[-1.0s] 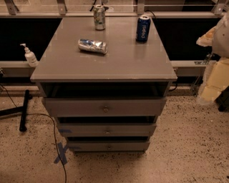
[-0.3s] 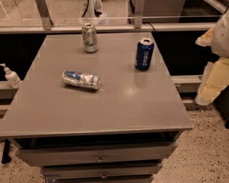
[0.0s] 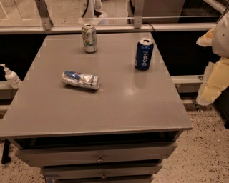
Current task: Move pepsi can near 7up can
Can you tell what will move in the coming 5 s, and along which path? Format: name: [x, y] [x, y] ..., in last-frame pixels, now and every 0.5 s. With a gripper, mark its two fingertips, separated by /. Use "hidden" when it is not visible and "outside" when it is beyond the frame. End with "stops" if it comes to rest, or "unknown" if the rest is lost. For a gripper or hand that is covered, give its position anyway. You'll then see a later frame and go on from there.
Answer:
blue pepsi can: [144, 54] [144, 54] [144, 54] [144, 54] [144, 54] [144, 54] [144, 54] [144, 54] [143, 54] [139, 54] [141, 49]
robot gripper: [203, 102]/[198, 43] [192, 98]/[191, 44] [187, 97]/[188, 45] [178, 90]/[184, 42] [169, 83]/[181, 41] [161, 79]/[176, 42] [151, 78]/[168, 46] [141, 76]/[160, 49] [130, 75]/[149, 50] [129, 65]/[140, 50] [134, 55]/[141, 44]

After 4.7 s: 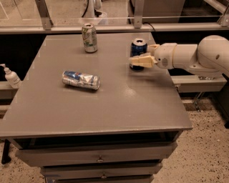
blue pepsi can: [138, 55] [143, 46] [144, 43] [142, 41] [135, 35] [124, 29] [117, 29] [113, 32] [108, 35] [105, 36] [103, 38]
robot gripper: [130, 61]/[137, 50] [135, 52]/[143, 41] [137, 48]/[144, 38] [134, 46]/[142, 36] [128, 41]/[135, 30] [118, 34]/[125, 24] [111, 34]/[118, 24] [107, 37]/[113, 26] [102, 39]/[108, 29] [100, 40]/[106, 31] [97, 41]/[103, 32]

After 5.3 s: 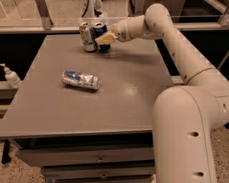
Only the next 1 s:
robot gripper: [96, 41]/[102, 31] [96, 43]/[103, 30] [98, 49]/[108, 28]

